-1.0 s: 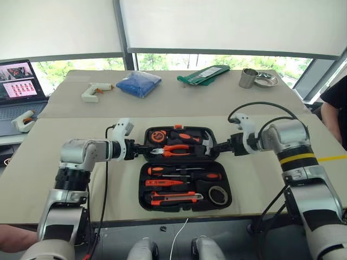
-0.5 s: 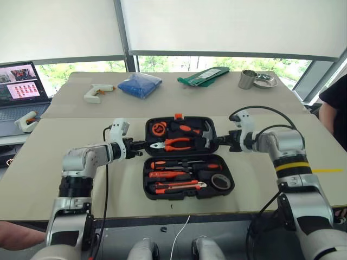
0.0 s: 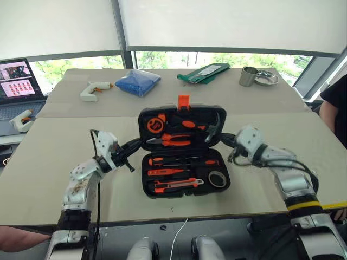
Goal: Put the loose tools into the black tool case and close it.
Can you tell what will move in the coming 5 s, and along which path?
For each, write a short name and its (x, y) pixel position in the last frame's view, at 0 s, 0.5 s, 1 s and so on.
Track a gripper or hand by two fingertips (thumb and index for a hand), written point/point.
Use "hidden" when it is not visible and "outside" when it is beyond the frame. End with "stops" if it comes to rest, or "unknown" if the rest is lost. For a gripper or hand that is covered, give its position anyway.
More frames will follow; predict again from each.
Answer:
black tool case with orange latch: (184, 152) (187, 169) (187, 178) (178, 171) (171, 162) (173, 157) (173, 158) (174, 159) (173, 159) (172, 159) (170, 158)
left gripper: (143, 139)/(144, 141) (126, 151)/(134, 163) (122, 156)/(130, 169) (133, 158)/(136, 165) (139, 153)/(139, 156) (149, 129)/(150, 131) (181, 149)/(181, 151) (182, 151)/(182, 152) (181, 150)/(181, 152) (180, 150)/(180, 152) (178, 150)/(178, 151)
right gripper: (217, 135)/(217, 137) (237, 153)/(233, 159) (241, 173)/(238, 178) (215, 174)/(214, 177) (197, 164)/(197, 165) (204, 156)/(204, 158) (205, 160)/(205, 161) (201, 157)/(201, 158) (198, 165)/(198, 167) (196, 169)/(196, 171) (196, 164)/(195, 166)
human hand on the right: (335, 219)/(341, 220) outside outside outside (323, 210)/(331, 212) outside outside outside outside (336, 215)/(341, 220) (332, 212)/(337, 218)

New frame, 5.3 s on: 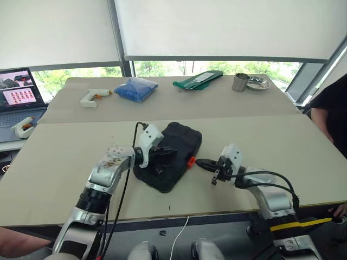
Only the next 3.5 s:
left gripper: (177, 149)/(177, 151) (180, 153)/(180, 155) (180, 153)/(180, 155) (179, 153)/(179, 155) (179, 153)/(179, 155) (178, 153)/(178, 155) (161, 146)/(166, 154) (130, 144)/(143, 160)
right gripper: (195, 161)/(195, 162) (193, 152)/(193, 154) (197, 158)/(197, 160) (194, 164)/(194, 165) (192, 167)/(192, 168) (189, 163)/(189, 165) (204, 155)/(200, 164) (223, 149)/(215, 170)
human hand on the right: (329, 210)/(334, 216) (340, 213)/(341, 218) (339, 213)/(342, 218) (337, 214)/(342, 217) (337, 214)/(343, 217) (336, 213)/(342, 216) outside outside

